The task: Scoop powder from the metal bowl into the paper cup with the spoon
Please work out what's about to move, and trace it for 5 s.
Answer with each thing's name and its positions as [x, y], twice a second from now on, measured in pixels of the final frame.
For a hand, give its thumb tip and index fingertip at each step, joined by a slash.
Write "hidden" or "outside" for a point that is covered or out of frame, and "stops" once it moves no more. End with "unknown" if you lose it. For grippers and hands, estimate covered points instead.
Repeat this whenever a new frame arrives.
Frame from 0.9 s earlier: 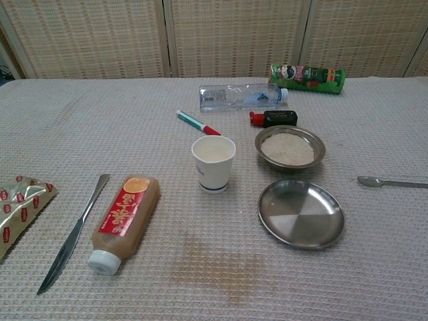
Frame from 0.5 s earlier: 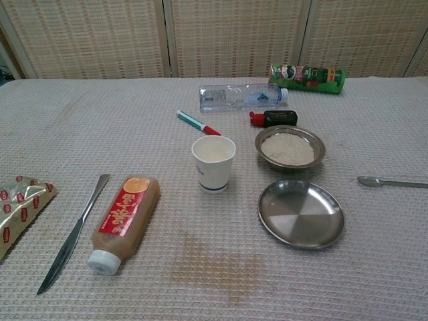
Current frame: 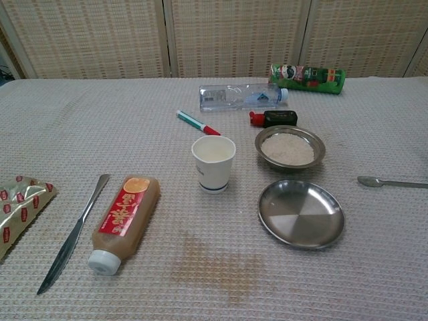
small metal spoon: [393, 183] [393, 183] [393, 183] [393, 183] [392, 183] [390, 183] [380, 150] [353, 127] [312, 128] [303, 139] [292, 149]
five-fingered robot hand: outside outside [412, 185]/[408, 176] [406, 187]/[404, 180] [404, 189]/[402, 181] [403, 188]/[401, 180] [395, 154]/[393, 146] [369, 129]/[366, 121] [331, 126]/[328, 119] [322, 135]/[318, 128] [311, 147]/[306, 141]

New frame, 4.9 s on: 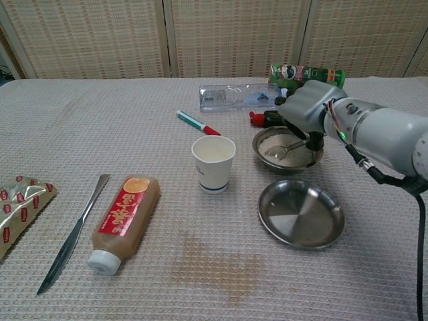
small metal spoon: [290, 148] [302, 154] [305, 152] [287, 143] [262, 138] [237, 137] [232, 138] [229, 138] [225, 136] [228, 130] [241, 124]
five-fingered robot hand: [310, 145]/[305, 138] [316, 156]/[312, 149] [319, 154]/[316, 147] [304, 145]/[302, 138] [281, 139]/[278, 132] [257, 137]/[254, 131] [252, 135]/[248, 128] [248, 132]/[243, 125] [239, 127]/[234, 122] [240, 122]/[234, 117] [263, 116]/[257, 110]

